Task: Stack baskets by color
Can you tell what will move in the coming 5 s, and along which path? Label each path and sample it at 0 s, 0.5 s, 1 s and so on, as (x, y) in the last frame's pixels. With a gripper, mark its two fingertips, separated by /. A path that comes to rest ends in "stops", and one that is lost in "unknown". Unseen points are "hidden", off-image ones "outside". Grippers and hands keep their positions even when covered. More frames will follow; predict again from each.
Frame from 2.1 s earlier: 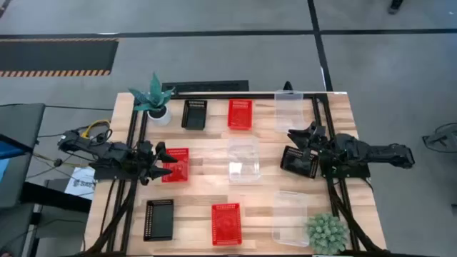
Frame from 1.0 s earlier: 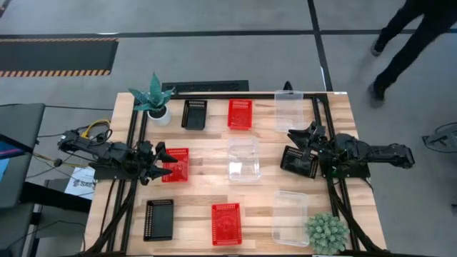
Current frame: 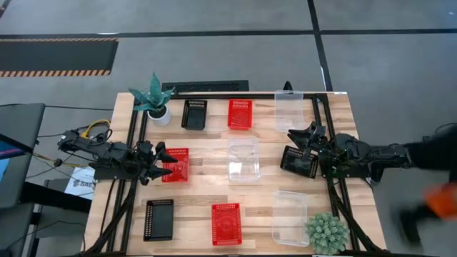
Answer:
red plastic basket: (175, 165) (175, 165) (175, 165) (175, 165) (175, 165) (175, 165) (175, 165) (174, 165) (182, 161) (204, 135) (223, 110)
robot's left gripper: (177, 162)/(173, 172) (178, 153)/(175, 163) (176, 143)/(174, 148) (174, 140)/(171, 139) (177, 142)/(179, 145) (159, 154)/(171, 154) (161, 165)/(173, 165) (162, 164)/(165, 164) (172, 162)/(172, 162) (197, 133)/(197, 133) (221, 101)/(221, 101)

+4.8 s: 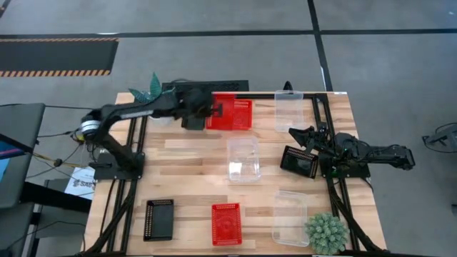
red plastic basket: (221, 112) (227, 108) (234, 103) (238, 102) (241, 106) (241, 109) (239, 113) stops
robot's left gripper: (212, 108)/(212, 108) (226, 99)/(226, 99) (226, 98)/(226, 98) (229, 98)/(229, 98) (231, 105)/(231, 105) (231, 105)/(231, 105) (230, 105)/(236, 105) (219, 90)/(225, 92) (190, 123)/(199, 127) (187, 139)/(196, 145) (185, 139)/(195, 145)

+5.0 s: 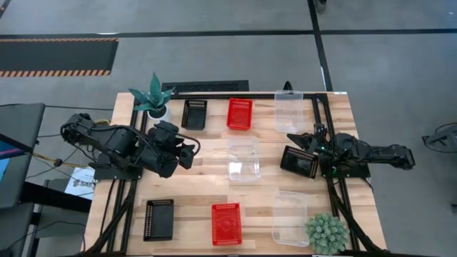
black plastic basket: (159, 220) (159, 220) (159, 220) (159, 220) (159, 220) (159, 220) (159, 220) (159, 220) (169, 208) (185, 189) (192, 148)
robot's left gripper: (185, 139)/(195, 145) (177, 146)/(187, 151) (199, 175)/(205, 181) (169, 189)/(176, 196) (138, 204)/(151, 209) (136, 208)/(150, 211) (139, 215)/(153, 217) (144, 217)/(155, 220) (154, 214)/(154, 214) (175, 189)/(175, 189) (185, 139)/(185, 139)

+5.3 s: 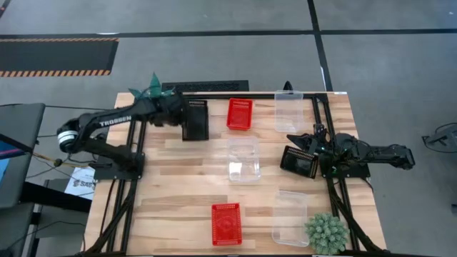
black plastic basket: (195, 121) (193, 110) (192, 111) stops
robot's left gripper: (186, 119)/(186, 119) (183, 104)/(183, 104) (183, 105)/(183, 105) (184, 106)/(189, 105) (197, 108)/(203, 108) (207, 143)/(212, 146) (204, 163)/(208, 167) (197, 162)/(203, 166) (197, 165)/(202, 169) (196, 161)/(203, 166) (204, 153)/(213, 157)
robot's right gripper: (288, 135)/(287, 134) (288, 135)/(287, 134) (288, 135)/(287, 134) (288, 135)/(287, 134) (288, 135)/(287, 134) (284, 141)/(285, 140) (276, 134)/(278, 132) (274, 139)/(278, 137) (275, 174)/(279, 171) (257, 160)/(267, 157) (263, 161)/(271, 159)

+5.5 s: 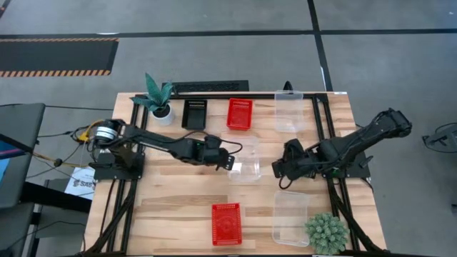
red plastic basket: (239, 114) (239, 114) (239, 114) (239, 114) (239, 114) (233, 114) (233, 114) (233, 114) (233, 114) (230, 114) (227, 114)
red plastic basket: (239, 115) (239, 115) (239, 115) (239, 115) (239, 115) (233, 115) (233, 115) (233, 115) (233, 115) (230, 115) (227, 116)
clear plastic basket: (243, 159) (243, 167) (244, 167) (246, 153) (223, 121) (208, 118) (207, 118) (207, 117) (206, 117) (206, 115) (210, 113)
clear plastic basket: (289, 111) (289, 111) (289, 111) (289, 111) (288, 111) (263, 114) (263, 114) (263, 114) (263, 114) (258, 115) (254, 116)
robot's left gripper: (219, 155)/(228, 158) (227, 158)/(230, 159) (233, 156)/(233, 156) (233, 145)/(233, 145) (206, 116)/(206, 116) (191, 112)/(191, 112) stops
robot's right gripper: (275, 167)/(284, 164) (279, 165)/(287, 163) (282, 128)/(291, 127) (283, 108)/(288, 108) (273, 114)/(274, 114) (247, 119)/(247, 119) (277, 101)/(277, 101) (293, 96)/(293, 96) (288, 99)/(288, 99) (280, 101)/(280, 101) (258, 92)/(258, 92)

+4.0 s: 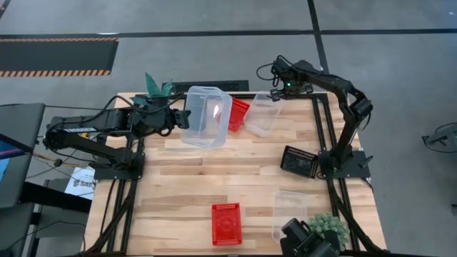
clear plastic basket: (206, 117) (206, 115) (210, 113) (230, 108) (251, 104) (258, 105) (253, 106) (254, 110) stops
clear plastic basket: (263, 114) (258, 115) (254, 116) stops
robot's left gripper: (190, 111)/(190, 111) (190, 109)/(190, 109) (191, 109)/(191, 109) (216, 100)/(216, 100) (240, 98)/(240, 98) (242, 100)/(242, 100) (240, 98)/(240, 98) (241, 102)/(241, 102) (239, 103)/(241, 104) (242, 98)/(247, 98) (226, 94)/(233, 98)
robot's right gripper: (288, 99)/(288, 99) (280, 101)/(280, 101) (258, 92)/(258, 92) (288, 74)/(289, 74) (309, 84)/(310, 84) (314, 90)/(315, 89) (314, 89)/(315, 89) (315, 89)/(315, 89) (315, 89)/(315, 89) (307, 90)/(308, 89) (266, 89)/(266, 89)

